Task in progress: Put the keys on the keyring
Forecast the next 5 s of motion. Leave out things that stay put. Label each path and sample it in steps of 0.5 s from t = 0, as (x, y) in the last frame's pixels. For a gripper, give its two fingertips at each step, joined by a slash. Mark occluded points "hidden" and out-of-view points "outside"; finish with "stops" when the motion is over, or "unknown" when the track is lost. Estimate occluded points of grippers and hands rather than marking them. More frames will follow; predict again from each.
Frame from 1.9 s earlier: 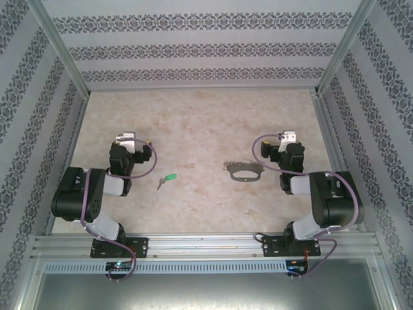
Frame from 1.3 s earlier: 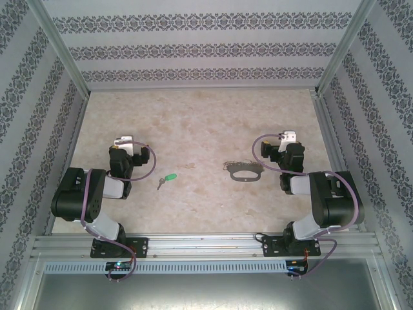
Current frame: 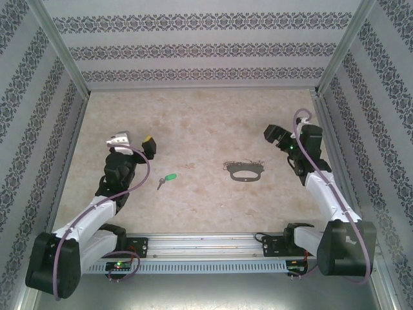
metal key holder plate with rings: (244, 171) hidden hidden hidden (223, 168) (213, 163) stops
robot's left gripper: (127, 139)/(149, 137) (145, 144)/(166, 144) (149, 139)/(170, 140) (147, 135)/(167, 134) (144, 133)/(164, 132) (147, 136)/(166, 135) (163, 137)/(182, 139) (168, 131)/(189, 134) stops
robot's right gripper: (268, 129)/(285, 137) (234, 161)/(250, 165) (225, 168)/(242, 171) (216, 168)/(233, 171) (191, 162)/(206, 164) (187, 151)/(201, 153) (230, 166)/(246, 168) (227, 170)/(241, 172) (222, 167)/(236, 168) (221, 167)/(233, 169) (219, 168)/(230, 169)

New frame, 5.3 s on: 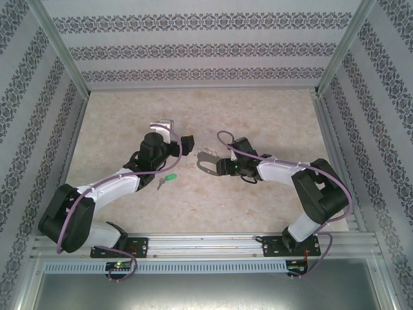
metal key holder plate with rings: (213, 163) (213, 163) (212, 163) (212, 163) (212, 163) (212, 163) (212, 157) (212, 148) (213, 139) (208, 144) (204, 148)
robot's left gripper: (170, 133)/(191, 136) (170, 134)/(191, 137) (171, 134)/(191, 137) (173, 132)/(194, 137) (177, 132)/(197, 138) (178, 132)/(197, 138) (180, 131)/(199, 138) (185, 105)/(205, 115) (195, 113)/(207, 121) (202, 129)/(208, 135) (199, 127)/(202, 129)
robot's right gripper: (219, 168)/(231, 168) (224, 169)/(232, 168) (228, 169)/(233, 168) (230, 169)/(230, 169) (229, 168)/(232, 168) (230, 168)/(231, 168) (229, 157)/(229, 157) (226, 136)/(227, 135) (225, 127)/(225, 127) (219, 133)/(219, 132) (214, 133)/(214, 133)

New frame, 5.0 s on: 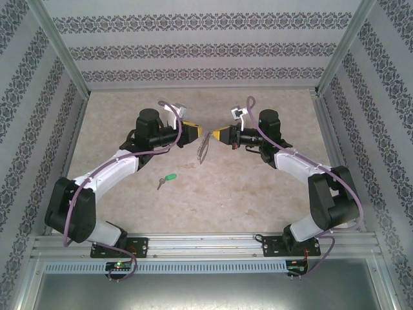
metal key holder plate with rings: (204, 148) (202, 148) (201, 147) (201, 149) (203, 150) (209, 149) (216, 147) (213, 150) (207, 153) (207, 153) (209, 150)
robot's left gripper: (199, 127)/(202, 130) (203, 129)/(205, 131) (205, 129)/(207, 130) (207, 129)/(208, 130) (208, 130)/(208, 130) (210, 132)/(210, 132) (209, 131)/(209, 131) (210, 134)/(210, 134) (211, 134)/(211, 134) (211, 133)/(211, 133) (199, 115)/(213, 128)
robot's right gripper: (214, 133)/(214, 133) (212, 131)/(212, 131) (210, 132)/(211, 131) (210, 131)/(210, 131) (210, 131)/(210, 131) (219, 125)/(223, 123) (223, 130)/(226, 128) (219, 135)/(222, 132) (214, 136)/(216, 134) (213, 135)/(213, 135) (216, 133)/(216, 132)

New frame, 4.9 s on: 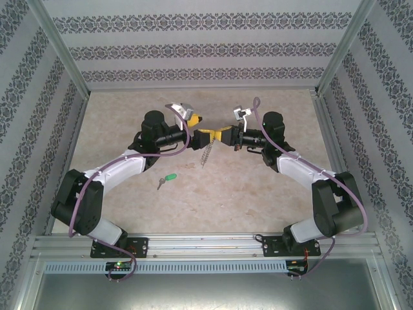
metal key holder plate with rings: (208, 152) (216, 141) (216, 136) (216, 132) (217, 129) (217, 126) (210, 128) (206, 133) (204, 140) (203, 137) (202, 141)
robot's left gripper: (202, 119)/(214, 132) (181, 100)/(202, 112) (178, 93)/(201, 106) (187, 96)/(206, 111) (191, 104)/(206, 112) (189, 114)/(199, 116) (183, 118)/(192, 121) (192, 120)/(197, 122) (197, 120)/(200, 121) stops
robot's right gripper: (215, 133)/(215, 133) (219, 127)/(219, 127) (219, 122)/(219, 122) (221, 115)/(221, 115) (224, 107)/(224, 106) (223, 105)/(223, 105) (212, 114)/(212, 114) (205, 119)/(205, 119) stops

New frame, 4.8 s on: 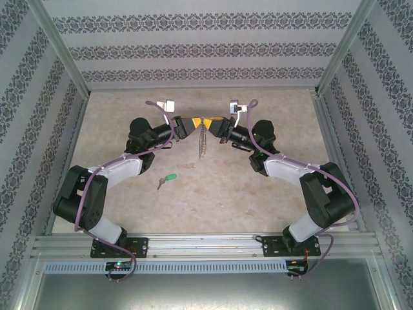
metal key holder plate with rings: (203, 141) (202, 141) (201, 139) (200, 140) (201, 140) (203, 144) (204, 152) (211, 149) (213, 151) (211, 149) (212, 141)
robot's left gripper: (199, 119)/(200, 120) (200, 119)/(201, 120) (201, 120)/(201, 120) (200, 123)/(200, 123) (200, 123)/(201, 123) (206, 130)/(206, 131) (208, 134)/(208, 134) (209, 135)/(209, 135) (211, 133)/(211, 133) (211, 130)/(211, 131) (203, 123)/(208, 131)
robot's right gripper: (204, 120)/(205, 120) (204, 120)/(204, 120) (204, 120)/(204, 120) (218, 117)/(225, 115) (228, 118)/(241, 119) (224, 126)/(232, 123) (215, 138)/(218, 133) (213, 135)/(214, 132) (211, 135)/(212, 132) (212, 131)/(212, 131) (218, 126)/(218, 126)

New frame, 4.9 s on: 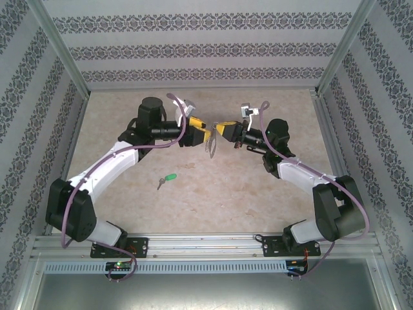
robot's left gripper: (206, 126)/(210, 134) (201, 123)/(207, 128) (204, 121)/(208, 124) stops
robot's right gripper: (217, 126)/(217, 126) (218, 125)/(218, 125) (214, 126)/(214, 126) (212, 125)/(212, 125) stops

